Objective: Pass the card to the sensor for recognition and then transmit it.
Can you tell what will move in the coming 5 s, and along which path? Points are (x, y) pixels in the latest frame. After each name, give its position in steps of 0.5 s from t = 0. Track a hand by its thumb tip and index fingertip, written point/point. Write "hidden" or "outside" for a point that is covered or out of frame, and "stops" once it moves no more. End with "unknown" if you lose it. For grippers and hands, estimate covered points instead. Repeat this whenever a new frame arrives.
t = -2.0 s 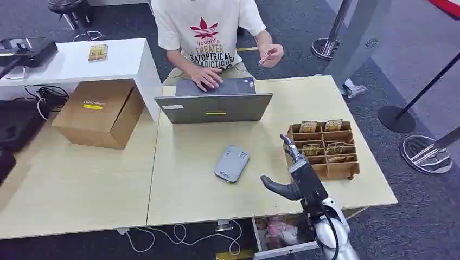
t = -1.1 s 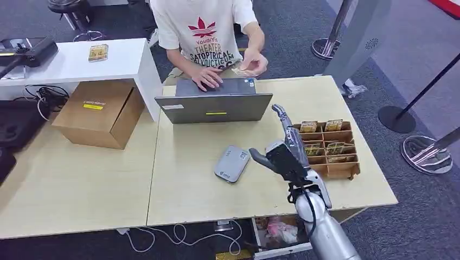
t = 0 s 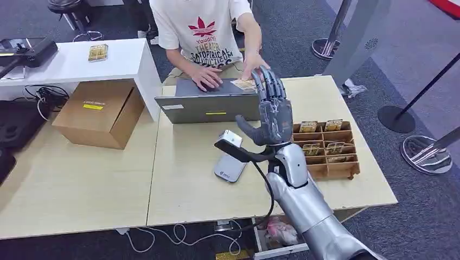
yellow printed card: (245, 85) (234, 90) (231, 91) (234, 92) (230, 100) (214, 120) (217, 137) (225, 153) (232, 165) (233, 175) (232, 178)
robot hand: (238, 117)/(254, 72) (235, 109)/(247, 65) (235, 96)/(234, 88) (233, 95)/(234, 87) (231, 96)/(234, 86) (220, 109)/(220, 100) (223, 125)/(223, 115) (229, 141)/(229, 131) (235, 154)/(236, 144) (236, 164)/(239, 154) (235, 168)/(238, 157)
human hand on the left: (221, 70)/(222, 82) (221, 70)/(222, 82) (221, 70)/(222, 83) (221, 70)/(222, 83) (221, 70)/(221, 83) (221, 71)/(221, 83) (221, 71)/(221, 83) (221, 71)/(221, 83) (209, 68)/(208, 76) (179, 80)/(175, 85) (173, 83)/(168, 88)
human hand on the right: (244, 79)/(255, 83) (233, 83)/(243, 88) (230, 86)/(242, 89) (229, 88)/(239, 90) (264, 82)/(272, 88) (277, 91)/(283, 93) (281, 92)/(286, 94) stops

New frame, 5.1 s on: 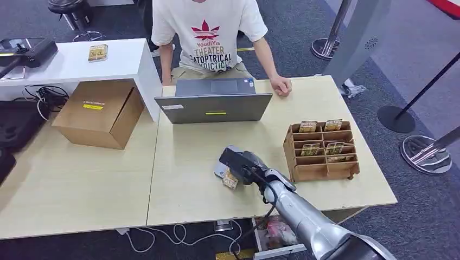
yellow printed card: (231, 178) (228, 178) (217, 170) (204, 149) (206, 122) (216, 97) (224, 75) (223, 66) (222, 70) hidden hidden
robot hand: (234, 168)/(237, 157) (231, 167)/(233, 156) (223, 159)/(224, 147) (211, 137)/(212, 126) (213, 112)/(212, 103) (219, 91)/(219, 82) (223, 73)/(225, 64) (219, 68)/(222, 58) (220, 76)/(221, 59) (228, 87)/(232, 56) (236, 98)/(247, 51)
human hand on the right: (282, 91)/(287, 93) (282, 91)/(287, 93) (282, 91)/(287, 93) (282, 91)/(287, 93) (274, 85)/(277, 90) (253, 78)/(255, 85) (229, 72)/(227, 80) (212, 70)/(214, 80) (212, 70)/(215, 82) (238, 75)/(243, 85) (279, 85)/(286, 89)

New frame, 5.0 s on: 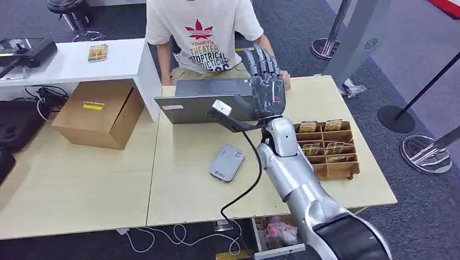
robot hand: (236, 98)/(247, 51) (239, 98)/(247, 52) (250, 97)/(255, 53) (252, 97)/(261, 54) (256, 100)/(267, 59) (264, 105)/(276, 63) (274, 110)/(285, 69) (281, 111)/(291, 70) (286, 109)/(296, 67) (289, 113)/(297, 72) (291, 118)/(297, 78)
human hand on the left: (172, 83)/(167, 88) (172, 83)/(167, 88) (172, 83)/(168, 88) (192, 65)/(196, 73) (209, 16)/(215, 17) (208, 9)/(211, 5) (208, 17)/(211, 12) (210, 15)/(213, 11) (212, 8)/(214, 3) (208, 15)/(210, 10) (203, 26)/(206, 21)

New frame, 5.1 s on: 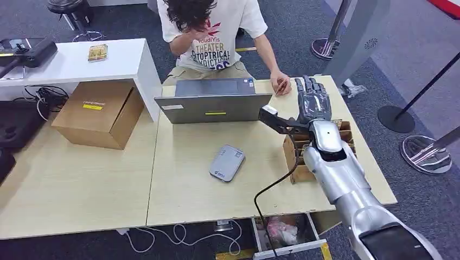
wooden card organizer: (322, 151) (322, 151) (322, 151) (322, 151) (322, 151) (322, 151) (322, 151) (321, 150) (317, 147) (314, 146) (308, 139)
robot hand: (291, 119)/(297, 79) (301, 121)/(306, 81) (311, 123)/(315, 83) (321, 125)/(324, 85) (318, 127)/(322, 91) (311, 128)/(314, 93) (311, 127)/(314, 92) (310, 125)/(313, 91) (312, 119)/(313, 104) (312, 116)/(313, 107) (311, 109)/(313, 100)
human hand on the left: (202, 28)/(205, 23) (200, 30)/(203, 24) (198, 31)/(201, 26) (195, 33)/(199, 27) (206, 24)/(209, 18) (208, 21)/(212, 15) (219, 29)/(229, 30) (217, 68)/(219, 80) stops

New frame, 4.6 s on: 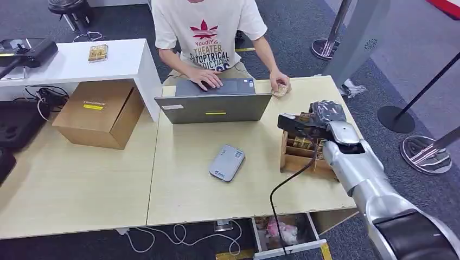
wooden card organizer: (314, 146) (307, 137) (295, 119) (295, 119) (296, 119) (298, 122) (302, 131) (307, 139) stops
yellow printed card: hidden hidden hidden hidden hidden (294, 83) (284, 75) (274, 68) (289, 80) (298, 83) (285, 78)
robot hand: (312, 116)/(313, 107) (311, 107)/(313, 98) (308, 90)/(310, 80) (308, 89)/(310, 79) (307, 87)/(309, 77) (299, 81)/(302, 71) (289, 75)/(292, 65) (279, 68)/(282, 59) (297, 80)/(298, 72) (305, 84)/(305, 77) (290, 78)/(291, 70)
human hand on the right: (275, 90)/(289, 88) (275, 90)/(290, 88) (276, 88)/(293, 85) (281, 88)/(297, 86) (283, 88)/(298, 87) (274, 85)/(284, 87) (265, 78)/(276, 82) (257, 70)/(268, 76) (265, 80)/(275, 80) (278, 81)/(289, 83) (273, 79)/(283, 81)

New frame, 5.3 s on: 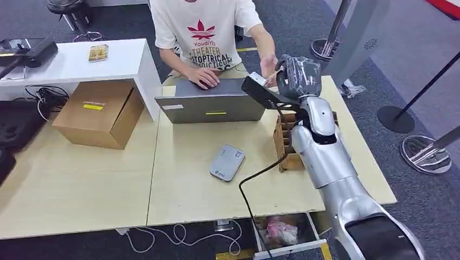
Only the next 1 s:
yellow printed card: (274, 75) (254, 71) hidden
robot hand: (279, 73)/(279, 65) (269, 88)/(281, 42) (268, 91)/(282, 45)
human hand on the right: (267, 78)/(275, 80) (247, 71)/(259, 75) (238, 85)/(255, 87)

